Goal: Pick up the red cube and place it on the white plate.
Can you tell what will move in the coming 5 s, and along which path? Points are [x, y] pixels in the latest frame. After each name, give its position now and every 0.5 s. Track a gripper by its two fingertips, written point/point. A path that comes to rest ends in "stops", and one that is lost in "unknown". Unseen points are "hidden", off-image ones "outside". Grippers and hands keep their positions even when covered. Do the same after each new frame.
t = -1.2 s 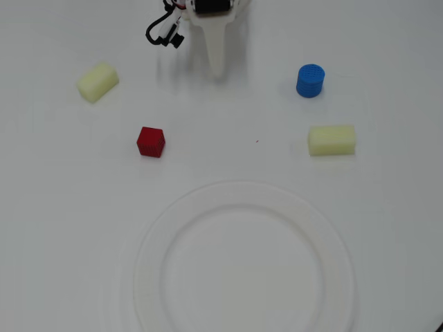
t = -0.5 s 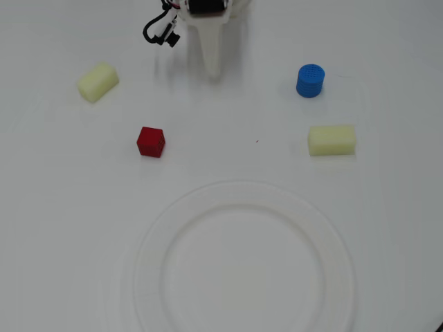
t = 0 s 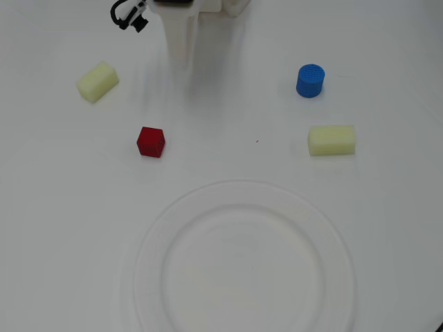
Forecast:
red cube: [151, 142] [151, 142] [151, 142] [152, 139] [181, 164] [209, 188] [238, 217] [235, 247] [233, 252] stops
white robot gripper: [181, 68]/[186, 64] [146, 147]/[164, 105] [132, 174]/[150, 127] [138, 156]/[150, 129] [169, 183]/[179, 154] [199, 209]/[207, 179] [237, 229]/[238, 199] [250, 209]/[246, 172] [223, 125]/[224, 104] [199, 56]/[202, 50] [202, 57]/[205, 53]

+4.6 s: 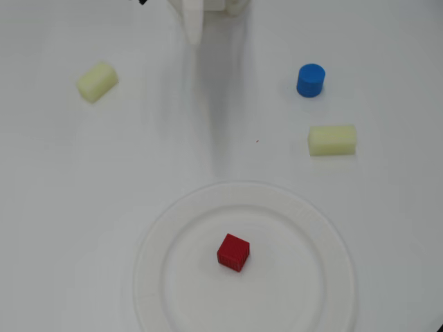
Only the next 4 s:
white robot gripper: [195, 44]/[198, 40] [204, 61]/[206, 56] [213, 78]/[215, 73] [217, 84]/[219, 79] [215, 77]/[217, 73] [212, 80]/[215, 75] stops

